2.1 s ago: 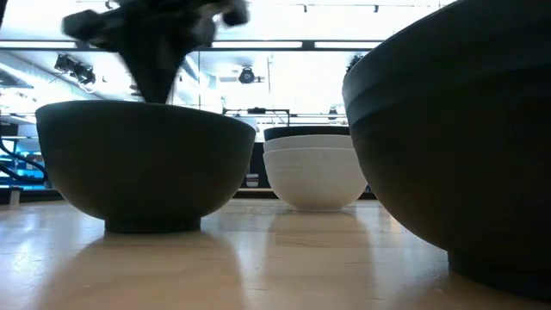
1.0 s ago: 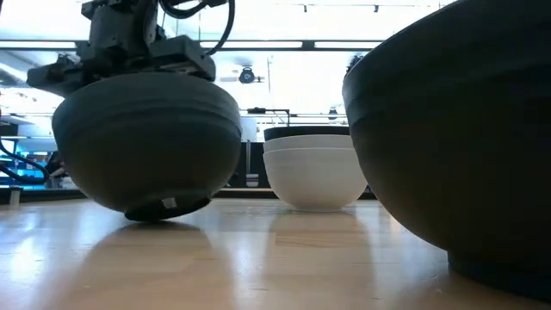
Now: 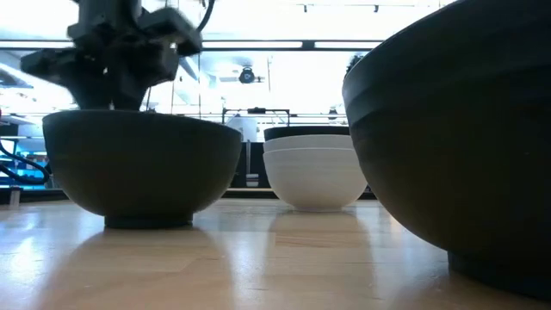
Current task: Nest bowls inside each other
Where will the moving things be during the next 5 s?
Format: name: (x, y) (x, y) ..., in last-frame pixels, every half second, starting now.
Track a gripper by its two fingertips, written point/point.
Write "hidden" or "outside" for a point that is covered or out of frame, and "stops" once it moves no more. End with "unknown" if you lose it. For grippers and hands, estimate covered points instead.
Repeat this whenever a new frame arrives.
black bowl: (143, 167) (148, 148) (146, 165) (144, 169) (144, 169) (154, 169) (180, 168) (216, 131) (252, 70) (285, 61) (308, 83)
robot's left gripper: (101, 136)/(123, 131) (94, 163)/(116, 158) (121, 141)/(142, 134) (101, 132)/(119, 130) (94, 153)/(112, 154) (106, 167)/(122, 167) (131, 174)/(136, 173) (148, 163)/(149, 163) (216, 65)/(216, 65) (249, 53)/(249, 53) (268, 103)/(269, 102)

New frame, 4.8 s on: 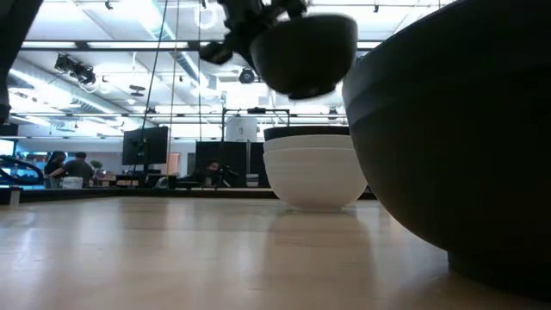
black bowl: (304, 55) (313, 115) (319, 133) (323, 137) (326, 141) stops
black bowl: (316, 158) (316, 158) (319, 158) (324, 158) (328, 158) stops
white bowl: (316, 167) (316, 167) (319, 167) (324, 167) (328, 167) stops
white bowl: (316, 179) (316, 179) (319, 179) (324, 179) (328, 179) stops
robot's left gripper: (265, 80)/(265, 80) (271, 125)/(271, 125) (277, 140)/(277, 140) (279, 140)/(289, 136) (279, 120)/(292, 114) (287, 92)/(301, 84) (277, 107)/(282, 105) (282, 114)/(283, 114) (233, 113)/(234, 113) (222, 115)/(224, 116) (231, 122)/(231, 122)

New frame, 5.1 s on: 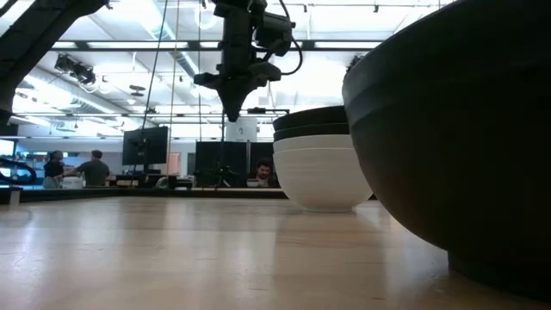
black bowl: (529, 142) (529, 142) (529, 142) (529, 142) (531, 142) (532, 142) (512, 122) (461, 72) (410, 22) (341, 67) (334, 110)
robot's left gripper: (231, 122)/(232, 122) (228, 122)/(230, 121) (231, 122)/(233, 121) (234, 122)/(237, 121) (235, 122)/(238, 121) (238, 122)/(240, 122) (239, 122)/(241, 122) (243, 121)/(244, 120) (234, 125)/(234, 125) (231, 129)/(232, 129) (231, 129)/(231, 129)
robot's right gripper: outside outside (537, 52)/(531, 60) outside/(548, 86) (491, 118)/(481, 135) (513, 168)/(499, 180) (491, 172)/(490, 173) (504, 85)/(503, 86) (397, 32)/(397, 32) (345, 80)/(345, 80) (337, 117)/(337, 117)

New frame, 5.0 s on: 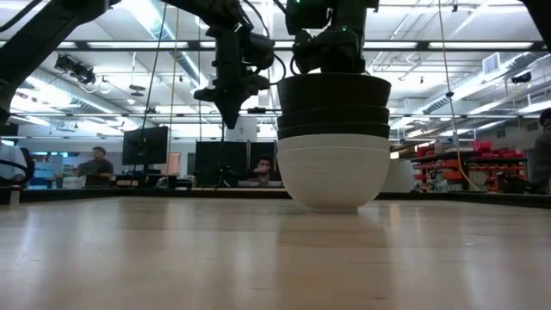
black bowl: (334, 110) (333, 112) (333, 119) (332, 124) (332, 123) (332, 123) (332, 123) (332, 123) (332, 120) stops
robot's left gripper: (231, 129)/(231, 129) (218, 152)/(218, 152) (232, 152)/(232, 152) (234, 151)/(235, 151) (234, 151)/(236, 151) (236, 151)/(237, 151) (237, 151)/(238, 150) (239, 150)/(241, 150) stops
robot's right gripper: (337, 117)/(337, 117) (335, 118)/(336, 118) (336, 121)/(336, 121) (331, 132)/(331, 132) (336, 125)/(336, 128) (344, 113)/(346, 119) (343, 77)/(343, 81) (325, 107)/(325, 107) (325, 115)/(325, 115) (340, 130)/(340, 130) (330, 76)/(330, 76)

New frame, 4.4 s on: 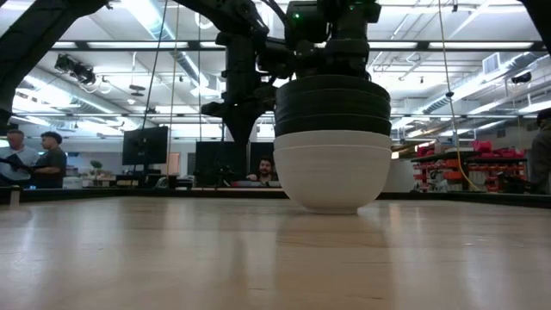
robot's left gripper: (240, 150)/(242, 149) (240, 150)/(241, 149) (242, 87)/(243, 87) outside outside outside outside outside outside outside outside
robot's right gripper: (341, 131)/(341, 131) (329, 93)/(329, 93) outside outside outside outside outside outside outside outside outside

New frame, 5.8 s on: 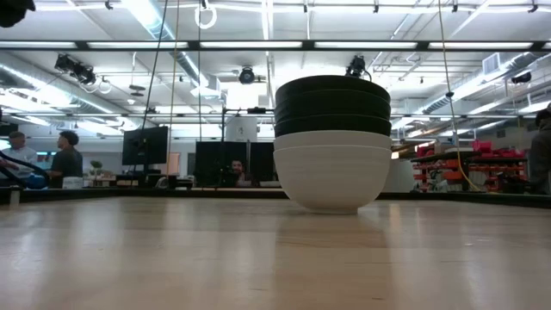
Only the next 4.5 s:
robot's left gripper: outside outside outside outside outside outside (100, 47)/(96, 44) stops
robot's right gripper: outside outside outside outside outside outside (510, 41)/(508, 43) (490, 19)/(488, 21) (463, 56)/(461, 58) (430, 92)/(429, 93)

